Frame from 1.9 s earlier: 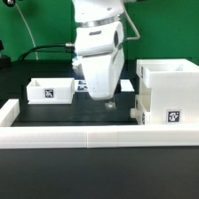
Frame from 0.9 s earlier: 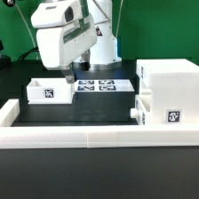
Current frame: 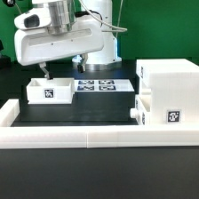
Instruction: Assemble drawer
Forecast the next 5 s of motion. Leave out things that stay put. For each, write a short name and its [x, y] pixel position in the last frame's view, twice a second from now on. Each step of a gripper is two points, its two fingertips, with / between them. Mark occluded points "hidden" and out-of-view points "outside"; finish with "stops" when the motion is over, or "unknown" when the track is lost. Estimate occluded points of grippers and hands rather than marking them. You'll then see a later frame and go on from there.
small white drawer with knob: [51, 90] [51, 90] [51, 90] [51, 90] [51, 90] [53, 91] [56, 87] [60, 83] [63, 84] [73, 89] [79, 91]
gripper: [52, 79]/[77, 73] [52, 78]/[79, 74] [58, 85]/[84, 83] [60, 93]/[85, 91] [58, 94]/[83, 92] [70, 93]/[71, 93] [70, 93]/[71, 93] [77, 82]/[78, 82] [79, 81]/[80, 80] [80, 84]/[81, 83] [79, 86]/[79, 86]

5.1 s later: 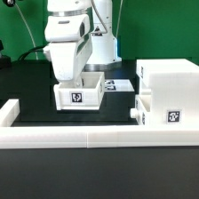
small white drawer with knob: [80, 91] [82, 88] [87, 89] [92, 90] [102, 93] [113, 96] [118, 95] [122, 94] [125, 94] [129, 94] [132, 94]
gripper: [79, 86]/[79, 86] [80, 84]/[80, 83] [85, 88]/[85, 87] [86, 88]/[87, 88] [100, 91]/[100, 91] [102, 93]/[102, 92] [109, 91]/[109, 91] [113, 91]/[113, 90] [112, 91]/[112, 90] [118, 91]/[118, 91] [120, 93]/[118, 89]

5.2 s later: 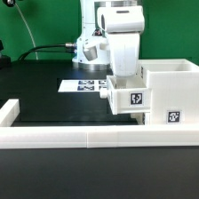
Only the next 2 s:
gripper: [120, 92]/[118, 87] [117, 81]/[114, 73] [98, 82]/[95, 73] [88, 87]/[85, 77] [89, 95]/[88, 83]

